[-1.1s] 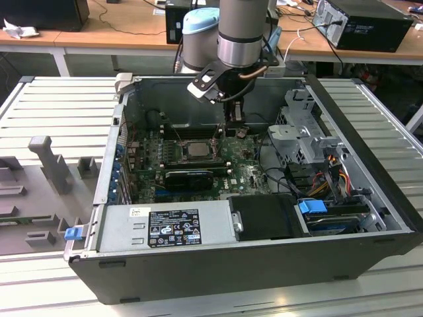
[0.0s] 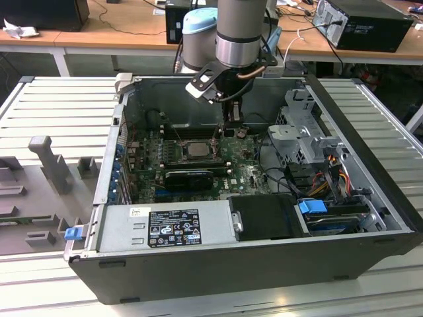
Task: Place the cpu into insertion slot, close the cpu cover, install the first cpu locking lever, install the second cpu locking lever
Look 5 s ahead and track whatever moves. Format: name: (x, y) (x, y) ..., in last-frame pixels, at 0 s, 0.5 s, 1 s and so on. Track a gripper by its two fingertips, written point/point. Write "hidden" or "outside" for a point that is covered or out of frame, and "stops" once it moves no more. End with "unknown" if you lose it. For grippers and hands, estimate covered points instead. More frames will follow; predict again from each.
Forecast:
metal CPU socket cover: (217, 137) (217, 137) (216, 137) (214, 137) (202, 146) (199, 149) stops
gripper: (228, 137)/(228, 137) (228, 137)/(228, 137) (227, 137)/(226, 137) (223, 137)/(223, 137) (216, 138)/(216, 138) (213, 140)/(213, 140) (208, 144)/(208, 144) (201, 144)/(201, 144) stops

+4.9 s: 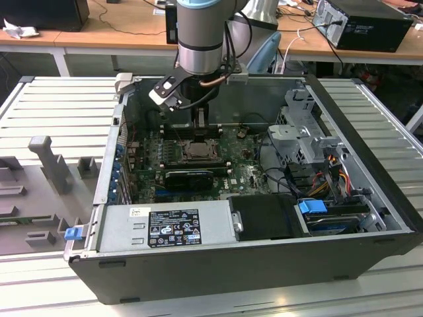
gripper: (199, 142)/(199, 142) (199, 137)/(199, 137) (200, 128)/(200, 128) stops

